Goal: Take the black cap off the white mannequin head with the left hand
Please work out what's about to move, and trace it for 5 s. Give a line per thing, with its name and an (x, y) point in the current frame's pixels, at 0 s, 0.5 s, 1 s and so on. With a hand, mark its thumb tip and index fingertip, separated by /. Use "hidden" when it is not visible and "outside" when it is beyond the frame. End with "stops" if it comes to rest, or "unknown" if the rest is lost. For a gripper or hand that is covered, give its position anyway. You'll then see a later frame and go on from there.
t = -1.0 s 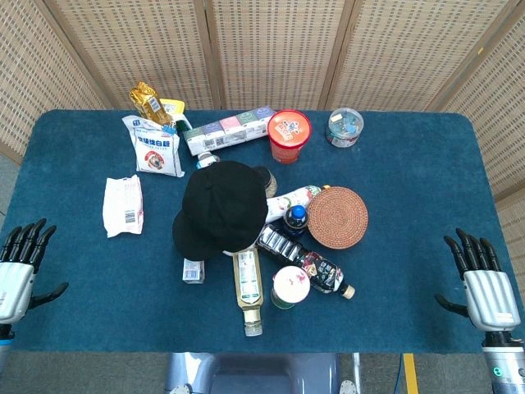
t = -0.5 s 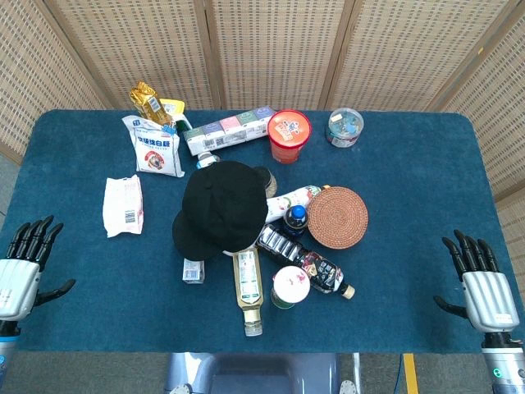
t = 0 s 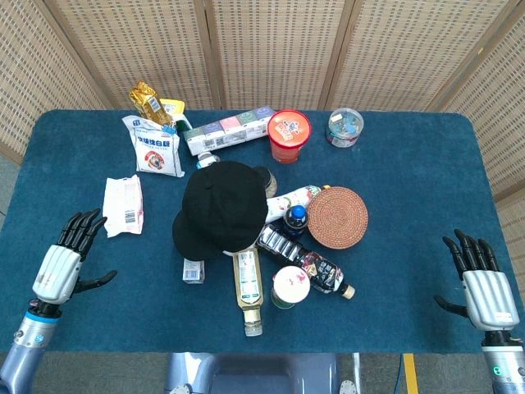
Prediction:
black baseball cap: (221, 209) (221, 209) (221, 209) (221, 209) (221, 209) (221, 209) (221, 209) (220, 207) (219, 204) (180, 189) (162, 170)
left robot hand: (116, 272)/(107, 218) (145, 263)/(126, 211) (164, 259)/(140, 207) (171, 260)/(149, 208) (179, 259)/(161, 205) (186, 259)/(173, 201) (187, 258)/(177, 200) (182, 255)/(180, 212) (176, 251)/(178, 218) (170, 238)/(156, 207) (156, 223)/(141, 191)
right robot hand: (435, 296)/(444, 237) (432, 298)/(440, 239) (431, 300)/(436, 240) (428, 301)/(433, 242) (426, 303)/(430, 243) stops

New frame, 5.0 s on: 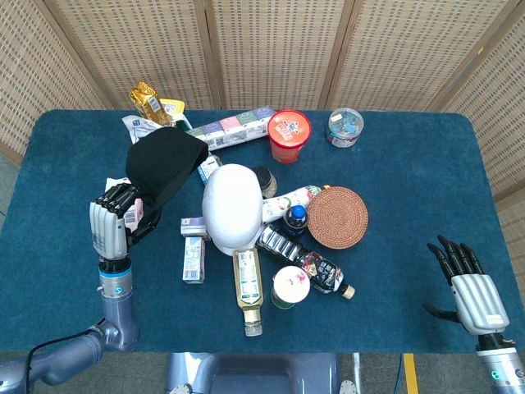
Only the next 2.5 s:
black baseball cap: (162, 170) (142, 167) (150, 185) (167, 202) stops
left robot hand: (156, 223)/(141, 191) (138, 218)/(132, 194) (143, 229)/(143, 207) (154, 245)/(155, 213) (134, 256)/(126, 205) (104, 269)/(91, 211)

